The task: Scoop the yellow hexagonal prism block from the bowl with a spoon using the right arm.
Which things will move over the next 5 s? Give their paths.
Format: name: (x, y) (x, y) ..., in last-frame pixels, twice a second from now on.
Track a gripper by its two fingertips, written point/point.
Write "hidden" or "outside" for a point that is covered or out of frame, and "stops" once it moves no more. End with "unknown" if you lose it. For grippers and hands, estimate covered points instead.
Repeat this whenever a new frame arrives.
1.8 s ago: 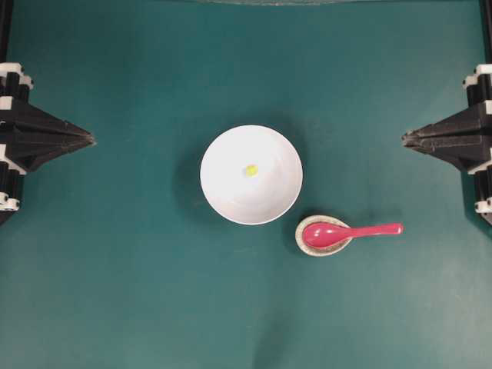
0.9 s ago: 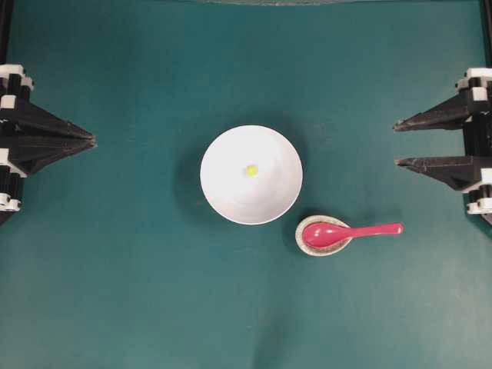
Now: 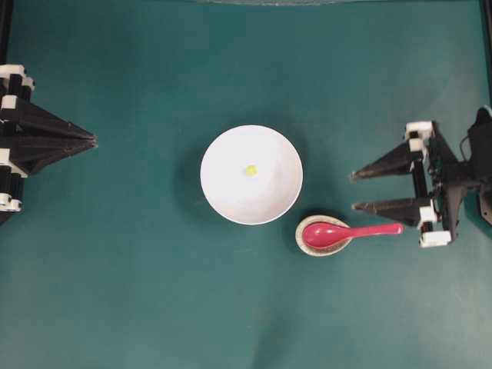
robot's right gripper: (365, 216)/(359, 166) (361, 238)/(356, 192) (366, 250)/(359, 206) (367, 255)/(360, 212) (368, 253)/(361, 212) (368, 249)/(363, 215) (367, 245)/(363, 219) (367, 244)/(363, 221) (370, 251)/(365, 213) (370, 250)/(365, 212) (375, 248)/(370, 210)

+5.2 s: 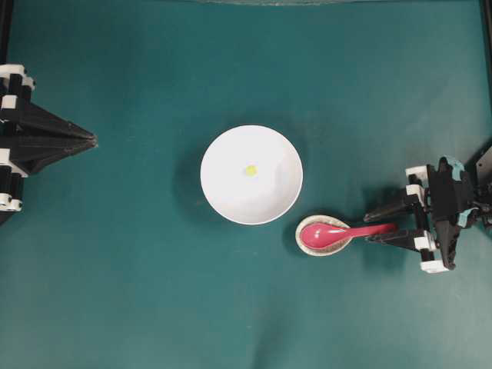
pink-red soup spoon: (341, 234) (341, 234) (341, 234) (341, 234) (341, 234) (341, 234) (341, 234) (340, 232) (338, 230) (331, 219) (326, 207)
robot's right gripper: (377, 247)/(372, 210) (379, 247)/(374, 210) (379, 247)/(374, 213) (372, 247)/(366, 212) (371, 248)/(366, 213) (371, 248)/(366, 213) (370, 247)/(365, 214) (370, 243)/(366, 217) (370, 241)/(365, 214) (361, 231)/(357, 201) (359, 219)/(354, 187)

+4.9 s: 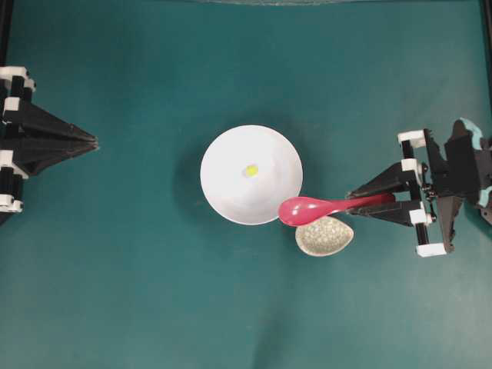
pink-red soup spoon: (327, 208) (323, 204) (317, 184) (306, 174) (293, 169) (282, 168) (278, 169) (279, 169) (277, 170) (274, 171) (270, 171)
robot's right gripper: (358, 220)/(354, 189) (357, 218)/(353, 186) (348, 195)/(346, 164) (341, 185)/(340, 155) (322, 173)/(325, 145) (312, 174)/(315, 147) (308, 177)/(312, 151) (306, 178)/(312, 154) (306, 180)/(312, 156) (302, 181)/(308, 158) (290, 178)/(296, 155)

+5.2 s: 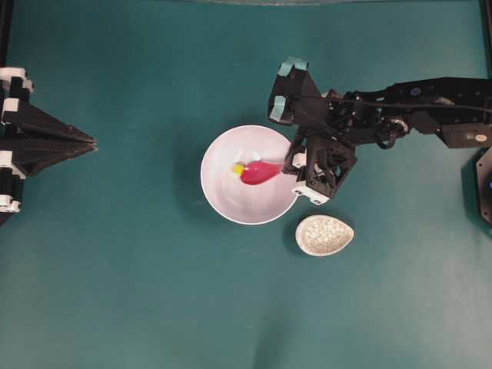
pink-red soup spoon: (265, 171) (254, 162) (249, 158) (267, 166) (285, 175) (287, 182) (286, 183) (278, 177) (269, 172) (259, 169) (251, 170)
yellow hexagonal block: (238, 169) (237, 181) (259, 184) (259, 184) (259, 184) (259, 184) (259, 184) (252, 182) (242, 179) (231, 179) (223, 180)
robot's right gripper: (285, 176)/(291, 152) (276, 169)/(283, 145) (272, 165)/(279, 142) (299, 168)/(305, 143) (314, 182)/(322, 158) (311, 189)/(320, 166) (306, 186)/(315, 163) (302, 186)/(311, 163) (284, 176)/(293, 154) (272, 173)/(281, 150) (264, 171)/(273, 149)

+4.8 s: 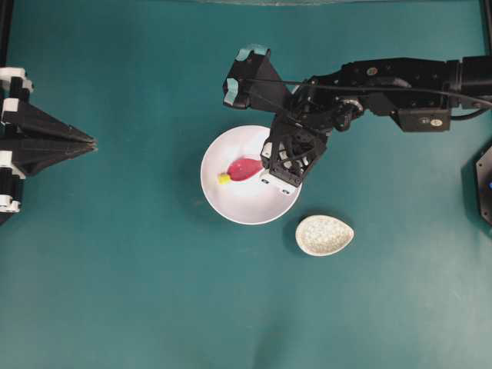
pink-red soup spoon: (252, 167) (248, 176) (242, 175) (242, 170) (247, 169) (250, 165) (251, 159) (251, 152) (253, 145) (258, 140) (259, 139)
yellow hexagonal block: (224, 179) (221, 180) (218, 176) (218, 170) (224, 168) (228, 164) (227, 157) (225, 151) (229, 145) (239, 139) (241, 138)
robot's right gripper: (264, 169)/(274, 147) (263, 180)/(271, 157) (252, 176)/(260, 153) (260, 175)/(269, 152) (268, 178)/(275, 155) (274, 175)/(282, 152) (276, 169)/(283, 145) (279, 166)/(284, 140) (290, 156)/(294, 127) (296, 153)/(300, 124) (296, 153)/(300, 125)

